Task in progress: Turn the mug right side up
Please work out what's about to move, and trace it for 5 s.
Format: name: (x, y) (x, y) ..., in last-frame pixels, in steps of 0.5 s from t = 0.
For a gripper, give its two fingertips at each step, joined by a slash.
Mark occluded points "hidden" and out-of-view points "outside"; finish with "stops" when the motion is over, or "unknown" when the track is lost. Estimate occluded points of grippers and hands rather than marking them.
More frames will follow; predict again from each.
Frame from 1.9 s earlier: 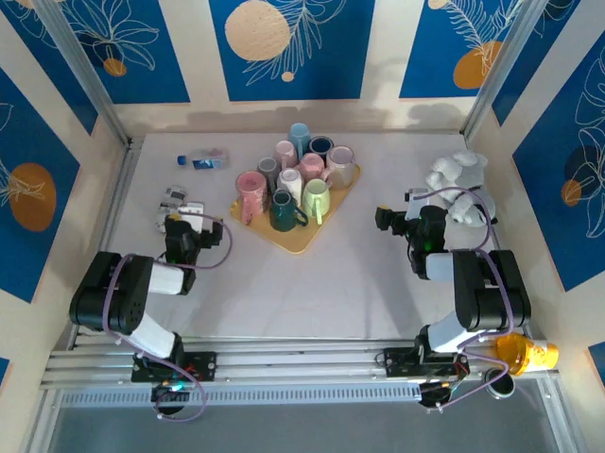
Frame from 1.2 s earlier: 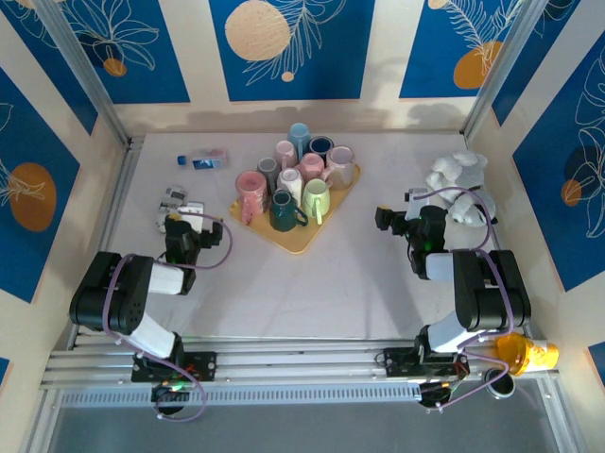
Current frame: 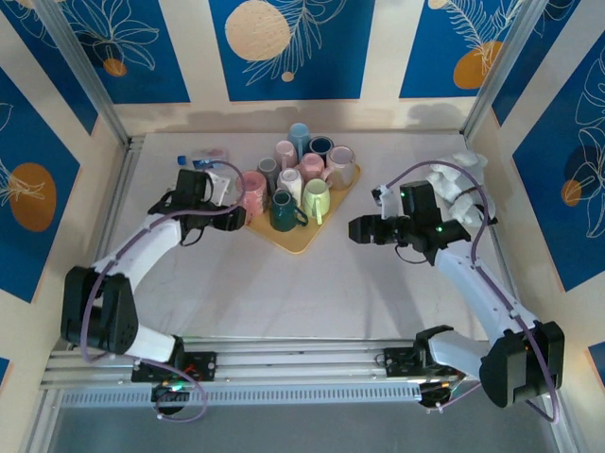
large pink patterned mug: (252, 194) (252, 194) (252, 194) (252, 194) (251, 193) (247, 184) (255, 166) (264, 148) (271, 142) (278, 139) (280, 139)
robot's left gripper: (222, 210)/(243, 216) (230, 210)/(248, 215) (239, 205)/(254, 208) (243, 208)/(254, 211) (247, 208)/(251, 209) (243, 198)/(247, 199) (246, 184)/(249, 183) (264, 162)/(266, 161) (280, 154)/(281, 153) (285, 153)/(286, 152) (285, 154)/(286, 154)
robot's right gripper: (350, 228)/(366, 227) (344, 228)/(360, 227) (341, 227)/(357, 226) (341, 227)/(357, 226) (340, 224)/(353, 223) (338, 224)/(350, 223) (332, 212)/(340, 215) (313, 189)/(316, 198) (308, 179)/(306, 193) (296, 166)/(290, 180) (289, 165)/(282, 173)

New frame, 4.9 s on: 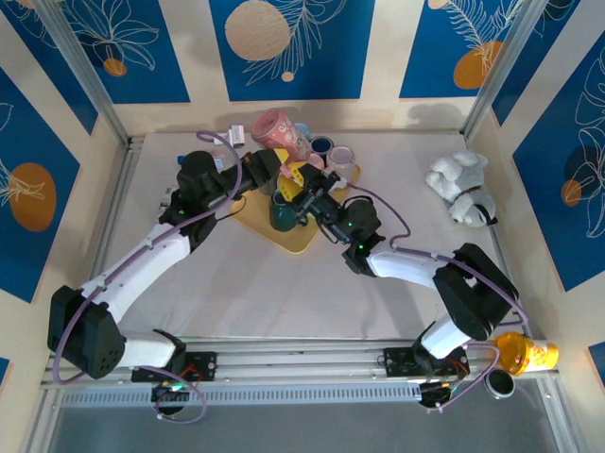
large pink patterned mug: (281, 139) (278, 141) (281, 148) (304, 172) (321, 190) (328, 182) (341, 173) (353, 169) (365, 165) (376, 161) (379, 158)
robot's left gripper: (285, 154)/(286, 153) (282, 154)/(284, 154) (274, 166)/(284, 162) (264, 173)/(275, 172) (278, 181)/(288, 184) (283, 173)/(292, 181) (287, 176)/(295, 184) (298, 176)/(305, 187) (294, 180)/(303, 191) (288, 188)/(299, 199) (283, 188)/(295, 200)
robot's right gripper: (289, 165)/(282, 175) (291, 164)/(286, 168) (299, 158)/(296, 161) (311, 167)/(311, 169) (320, 172)/(320, 172) (322, 174)/(322, 174) (336, 178)/(336, 178) (340, 176)/(340, 176) (354, 178)/(354, 178) (365, 174)/(365, 174) (370, 173)/(370, 173)

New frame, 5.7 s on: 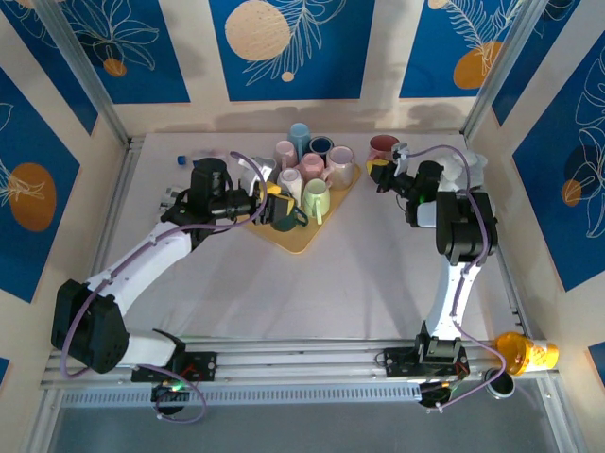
dark green mug: (285, 211) (285, 211) (285, 211) (285, 211) (285, 211) (285, 211) (285, 211) (285, 211) (284, 212) (283, 212) (274, 179)
robot's left gripper: (280, 190)/(292, 201) (278, 189)/(290, 200) (277, 189)/(290, 199) (267, 190)/(282, 198) (247, 215)/(264, 212) (238, 236)/(254, 230) (234, 239)/(249, 232) (231, 245)/(246, 236) (230, 245)/(244, 236) (230, 244)/(243, 234) (238, 223)/(245, 212)
robot's right gripper: (370, 161)/(370, 161) (371, 159)/(371, 159) (370, 161)/(377, 158) (376, 158)/(385, 154) (326, 213)/(333, 205) (303, 216)/(311, 207) (295, 213)/(302, 202) (294, 219)/(300, 210) (295, 219)/(299, 213) (295, 219)/(296, 217) (286, 191)/(287, 190)

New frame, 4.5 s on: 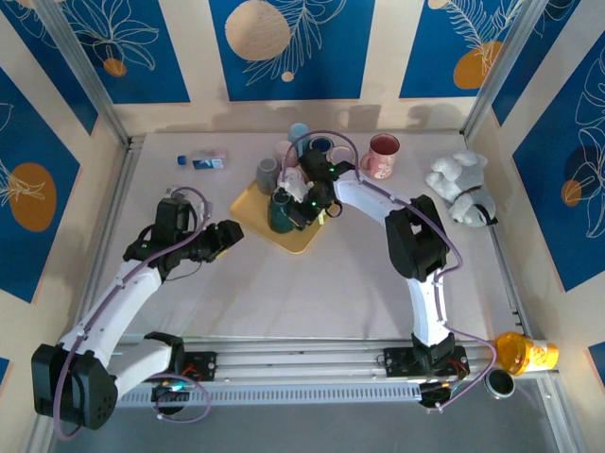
dark green mug: (283, 212) (274, 179) (272, 163) (275, 151) (277, 148) (277, 147) (278, 146) (281, 149) (275, 160) (254, 179) (233, 182)
robot's left gripper: (230, 244)/(243, 234) (238, 224)/(245, 213) (238, 202)/(236, 192) (257, 197)/(253, 187) (271, 183)/(266, 173) (280, 173)/(275, 167) (279, 170)/(279, 169) (281, 173)/(281, 173) (271, 181)/(272, 181) (243, 201)/(246, 201) (214, 207)/(217, 207)
robot's right gripper: (295, 219)/(296, 217) (286, 193)/(288, 191) (284, 177)/(285, 177) (283, 168)/(284, 169) (285, 161)/(286, 162) (286, 165)/(286, 165) (287, 162)/(287, 163) (293, 166)/(297, 168) (319, 188)/(330, 184) (329, 201)/(343, 195) (327, 203)/(339, 198)

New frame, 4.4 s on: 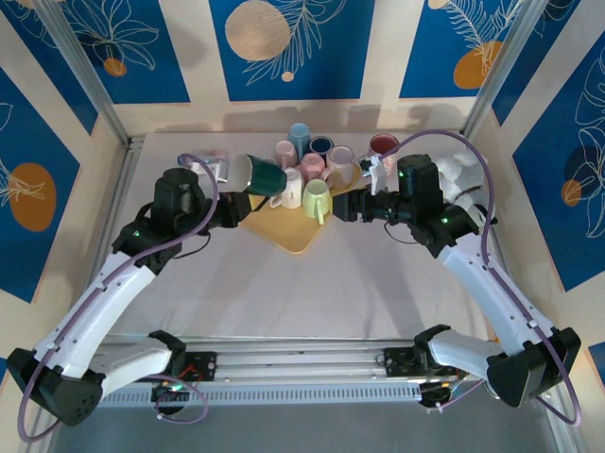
dark green mug: (258, 178) (237, 181) (217, 184) (203, 183) (201, 179) stops
robot's left gripper: (249, 199)/(251, 199) (217, 209)/(219, 208) (206, 209)/(209, 208) (199, 194)/(202, 194) (198, 190)/(200, 190) (193, 189)/(205, 189) (188, 189)/(204, 187) (218, 215)/(232, 217) (232, 227)/(243, 230) stops
robot's right gripper: (329, 201)/(343, 196) (328, 202)/(341, 196) (315, 212)/(326, 207) (312, 213)/(323, 208) (310, 212)/(322, 207) (310, 212)/(322, 207) (321, 206)/(336, 203) (332, 212)/(347, 212) (317, 211)/(334, 211) (316, 211)/(328, 211) (314, 209)/(323, 208)

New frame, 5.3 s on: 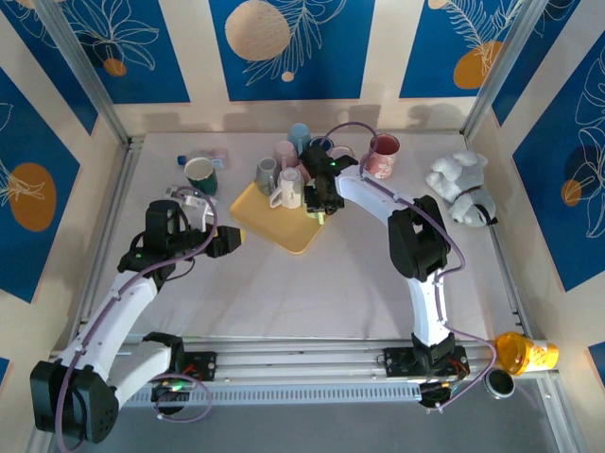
light green mug: (317, 199) (317, 199) (317, 195) (317, 190) (304, 180) (285, 167) (276, 153) stops
robot's left gripper: (232, 231)/(244, 233) (232, 232)/(244, 234) (232, 231)/(244, 234) (229, 233)/(241, 231) (236, 225)/(245, 220) (253, 207)/(256, 200) (254, 194)/(254, 186) (264, 184)/(263, 177) (270, 178)/(267, 172) (273, 173)/(272, 171) (274, 172)/(273, 170)
robot's right gripper: (315, 208)/(324, 207) (318, 208)/(324, 207) (320, 207)/(323, 207) (321, 201)/(324, 201) (308, 190)/(312, 190) (290, 181)/(292, 182) (283, 168)/(285, 169) (280, 166)/(282, 166) (278, 168)/(280, 169) (278, 169)/(279, 169) (278, 166)/(285, 169)

